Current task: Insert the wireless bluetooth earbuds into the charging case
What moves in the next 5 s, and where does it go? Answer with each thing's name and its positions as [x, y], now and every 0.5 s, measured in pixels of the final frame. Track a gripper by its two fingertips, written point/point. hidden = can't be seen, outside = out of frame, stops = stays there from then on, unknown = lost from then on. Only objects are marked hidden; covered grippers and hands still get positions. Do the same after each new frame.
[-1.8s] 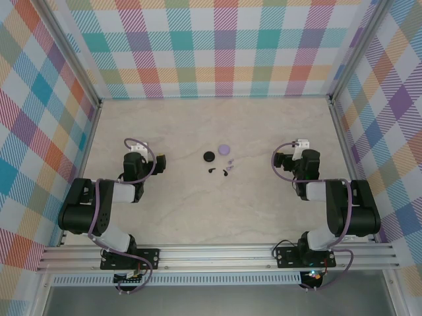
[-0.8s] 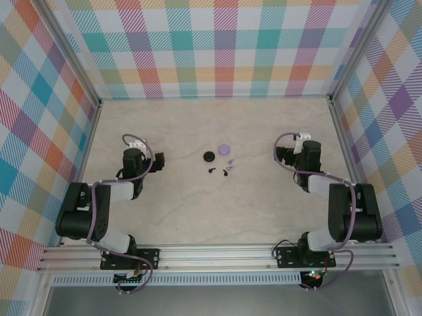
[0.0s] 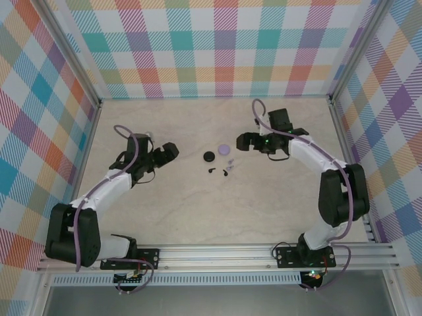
black round charging case: [209, 157] [209, 157] [209, 157] [209, 157] [209, 157] [209, 157] [209, 157] [211, 157] [213, 154] [214, 146] [221, 139]
robot's left gripper: [159, 160]/[175, 150] [184, 168]/[194, 161] [193, 163]/[200, 156] [199, 160]/[205, 154] [203, 159]/[208, 153] [205, 158]/[209, 153] [204, 158]/[210, 152] [207, 156]/[209, 153] [208, 156]/[210, 154] [210, 143]/[212, 142] [216, 137]/[217, 136]
robot's right gripper: [240, 145]/[258, 146] [223, 149]/[229, 150] [216, 149]/[219, 149] [214, 153]/[217, 153] [214, 153]/[217, 154] [215, 154]/[217, 154] [214, 154]/[216, 154] [214, 153]/[217, 154] [217, 144]/[223, 146] [232, 139]/[238, 142] [229, 135]/[232, 138]

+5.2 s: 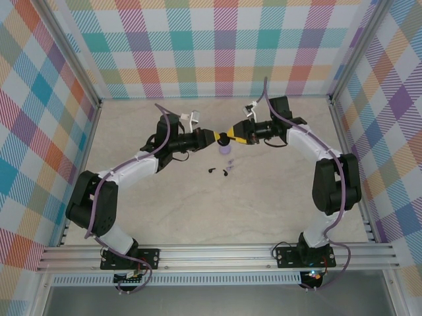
black round charging case: [224, 140] [219, 158] [218, 159] [216, 159] [216, 159] [217, 159] [217, 159] [216, 159] [216, 157] [217, 151] [220, 136]
robot's left gripper: [218, 137]/[219, 136] [217, 139]/[219, 138] [202, 157]/[208, 155] [201, 157]/[209, 154] [207, 159]/[214, 155] [211, 158]/[218, 153] [212, 158]/[217, 153] [214, 157]/[217, 154] [213, 156]/[216, 154] [214, 147]/[217, 145] [217, 131]/[219, 131]
robot's right gripper: [228, 134]/[231, 137] [227, 137]/[231, 139] [232, 152]/[237, 155] [224, 152]/[228, 154] [222, 152]/[226, 154] [221, 155]/[224, 156] [222, 156]/[224, 156] [222, 156]/[224, 156] [223, 152]/[226, 153] [231, 143]/[236, 147] [232, 135]/[235, 137]

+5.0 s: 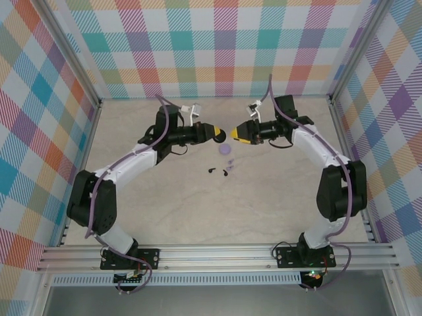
black round charging case: [220, 136] [223, 138] [224, 138] [225, 137] [226, 134] [227, 129] [225, 125] [222, 125] [222, 125] [222, 126] [221, 129]
robot's left gripper: [217, 131]/[219, 131] [221, 132]/[222, 132] [222, 134]/[224, 134] [223, 132]/[224, 132] [219, 131]/[224, 131] [211, 124]/[217, 125] [213, 122]/[218, 124] [219, 127]/[223, 128] stops
robot's right gripper: [232, 135]/[235, 137] [229, 138]/[231, 138] [227, 138]/[228, 138] [226, 138]/[227, 138] [227, 135]/[228, 135] [233, 127]/[234, 127] [227, 125]/[228, 124] [225, 123]/[226, 122] [225, 123]/[226, 122] [225, 127]/[226, 126] [225, 129]/[227, 126]

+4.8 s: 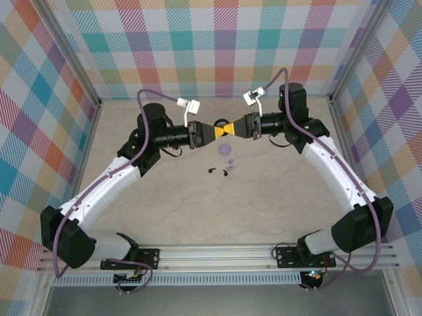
black round charging case: [222, 127] [219, 132] [220, 133] [221, 135] [223, 138] [220, 140] [218, 141] stops
robot's left gripper: [221, 130]/[222, 131] [217, 133]/[219, 136] [218, 134]/[220, 137] [220, 135]/[221, 139] [221, 140]/[223, 144] [220, 142]/[222, 145] [215, 144]/[217, 147] stops
robot's right gripper: [226, 127]/[226, 126] [229, 129]/[235, 125] [230, 133]/[236, 128] [226, 133]/[233, 128] [229, 128]/[238, 123] [249, 120]/[262, 119] [240, 154]/[249, 155] [227, 169]/[235, 170] [223, 170]/[230, 170] [223, 172]/[228, 171] [223, 174]/[225, 173]

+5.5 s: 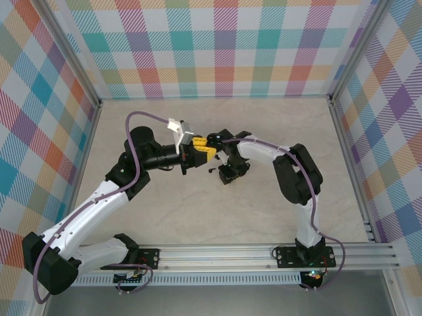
robot's right gripper: [229, 181]/[235, 177] [224, 177]/[226, 176] [228, 183]/[229, 183] [235, 181]/[235, 181] [235, 178]/[236, 178] [234, 177]/[235, 176] [227, 172]/[234, 170] [227, 175]/[234, 174] [227, 176]/[233, 174] [228, 176]/[234, 175] [230, 175]/[234, 175]

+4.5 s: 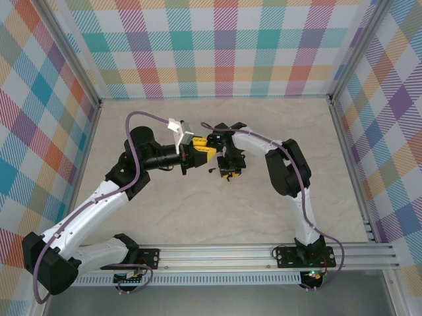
black earbud: [228, 178] [229, 178] [233, 173] [236, 165] hidden hidden hidden hidden hidden hidden hidden
robot's right gripper: [228, 176]/[234, 175] [230, 175]/[234, 175] [236, 173]/[240, 173] [238, 158]/[241, 158] [238, 139]/[241, 139] [234, 129]/[236, 128] [223, 129]/[225, 128] [222, 130]/[225, 128] stops

